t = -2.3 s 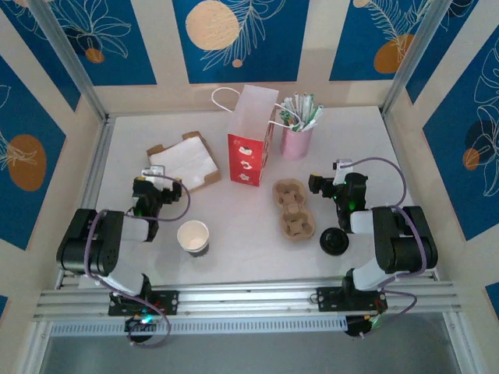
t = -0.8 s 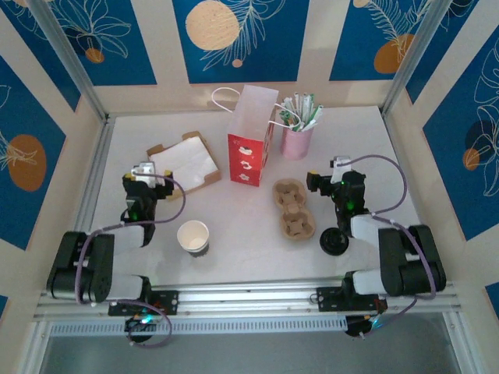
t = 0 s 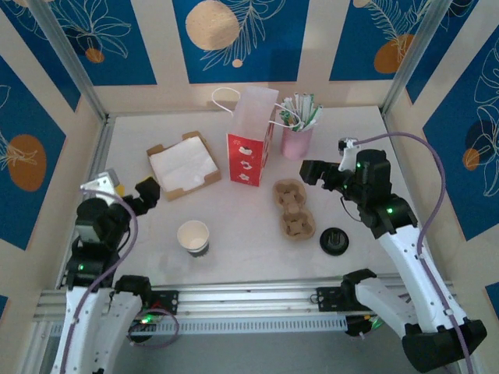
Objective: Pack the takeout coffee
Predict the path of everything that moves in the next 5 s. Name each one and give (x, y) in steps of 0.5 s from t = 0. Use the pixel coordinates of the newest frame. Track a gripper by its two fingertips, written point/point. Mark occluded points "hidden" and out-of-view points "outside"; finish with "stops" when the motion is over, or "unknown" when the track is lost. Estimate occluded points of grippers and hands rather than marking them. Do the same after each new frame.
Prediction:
paper coffee cup: (193, 238) (193, 238) (193, 238) (193, 238) (193, 238) (193, 238) (194, 237) (196, 232) (201, 220) (200, 212) (200, 199)
paper coffee cup: (195, 240) (195, 240) (195, 240) (195, 240) (195, 240) (195, 240) (195, 239) (198, 234) (202, 223) (201, 219) (198, 217)
robot's left gripper: (124, 185)/(151, 176) (141, 213)/(162, 197) (156, 227)/(162, 218) (166, 234)/(170, 225) (167, 233)/(171, 225) (167, 233)/(171, 225) (167, 233)/(171, 225) (168, 233)/(171, 225) (171, 229)/(174, 221) (175, 227)/(177, 220) (172, 228)/(178, 214)
robot's right gripper: (304, 163)/(330, 165) (285, 179)/(303, 182) (236, 205)/(250, 201) (204, 223)/(215, 217) (205, 227)/(213, 222) (205, 229)/(212, 225) (206, 228)/(208, 227) (208, 223)/(209, 223) (214, 209)/(215, 209) (214, 205)/(214, 205) (213, 190)/(214, 190)

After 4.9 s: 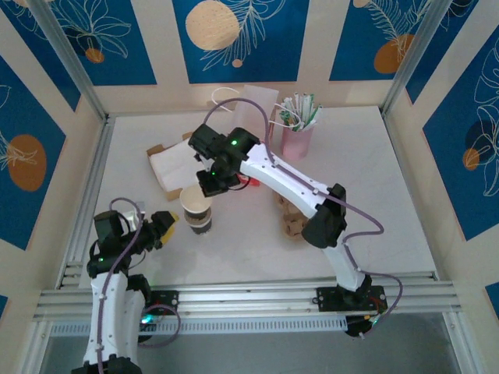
paper coffee cup: (196, 202) (222, 196) (254, 218) (258, 224) (261, 224) stops
robot's left gripper: (174, 228)/(178, 217) (163, 217)/(173, 203) (185, 217)/(204, 209) (212, 212)/(237, 213) (221, 211)/(247, 213) (230, 206)/(256, 211) (243, 201)/(269, 211) (249, 199)/(274, 212) stops
robot's right gripper: (211, 194)/(211, 193) (240, 187)/(240, 187) (271, 213)/(271, 213) (274, 218)/(275, 218) (274, 219)/(281, 218) (273, 217)/(302, 214) (306, 213)/(335, 221) (327, 228)/(352, 244) (323, 231)/(347, 246) stops

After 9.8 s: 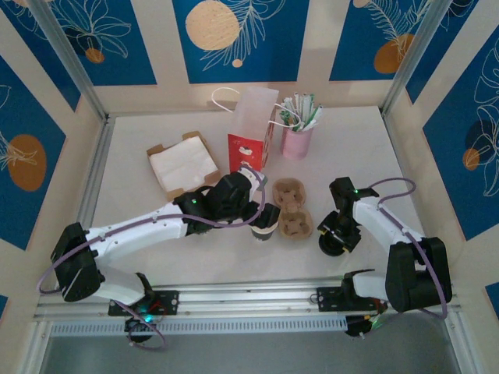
black cup lid: (333, 242) (335, 235) (342, 219) (345, 213) (341, 209) (341, 208) (340, 208) (339, 206) (339, 206) (341, 207) (335, 203)
black cup lid: (333, 243) (334, 236) (341, 221) (343, 214) (340, 209) (339, 209) (338, 208) (338, 207) (336, 208) (330, 216) (330, 219)
robot's left gripper: (252, 199)/(276, 211) (261, 200)/(283, 212) (293, 202)/(305, 207) (315, 204)/(326, 208) (320, 205)/(329, 207) (320, 205)/(329, 207) (320, 201)/(328, 203) (320, 200)/(328, 202) (318, 200)/(326, 201) (317, 201)/(325, 202) (309, 200)/(322, 202)
robot's right gripper: (326, 234)/(344, 246) (330, 227)/(346, 240) (338, 211)/(350, 228) (344, 203)/(352, 221) (341, 200)/(349, 218) (341, 199)/(348, 217) (340, 199)/(348, 217) (340, 198)/(347, 216) (340, 198)/(347, 215) (343, 201)/(351, 219) (340, 203)/(349, 220)

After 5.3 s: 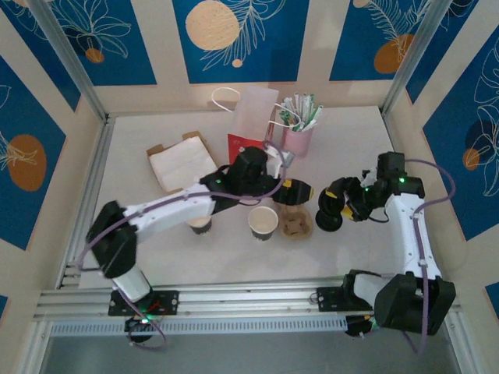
black cup lid: (331, 201) (307, 192) (291, 200) (275, 209) (264, 217) stops
robot's left gripper: (293, 185)/(312, 192) (234, 190)/(258, 199) (191, 207)/(217, 214) (188, 210)/(214, 217) (190, 210)/(216, 217) stops
robot's right gripper: (329, 194)/(341, 209) (299, 187)/(316, 193) (270, 203)/(289, 200) (259, 215)/(278, 207) (256, 217)/(275, 208) (256, 220)/(274, 211) stops

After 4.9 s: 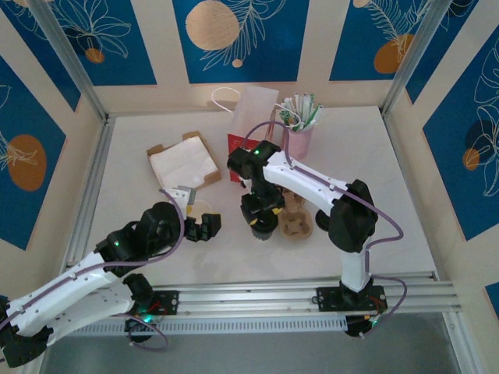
paper coffee cup: (264, 224) (260, 229) (257, 235) stops
black cup lid: (264, 219) (261, 226) (259, 232) (259, 233) (259, 233) (258, 231) stops
robot's left gripper: (191, 208)/(218, 214) (191, 207)/(218, 213) (191, 207)/(217, 213) (191, 207)/(217, 213) (190, 207)/(216, 213) (191, 207)/(217, 214) (191, 207)/(217, 214) (191, 207)/(217, 214) (198, 209)/(215, 212) (207, 210)/(217, 209) (228, 218)/(235, 217)
robot's right gripper: (255, 222)/(273, 214) (251, 232)/(268, 221) (251, 238)/(266, 225) (250, 239)/(266, 226) (250, 240)/(266, 227) (246, 241)/(266, 226) (243, 239)/(266, 223) (244, 240)/(266, 225) (245, 244)/(268, 226) (244, 242)/(268, 223) (243, 242)/(265, 222)

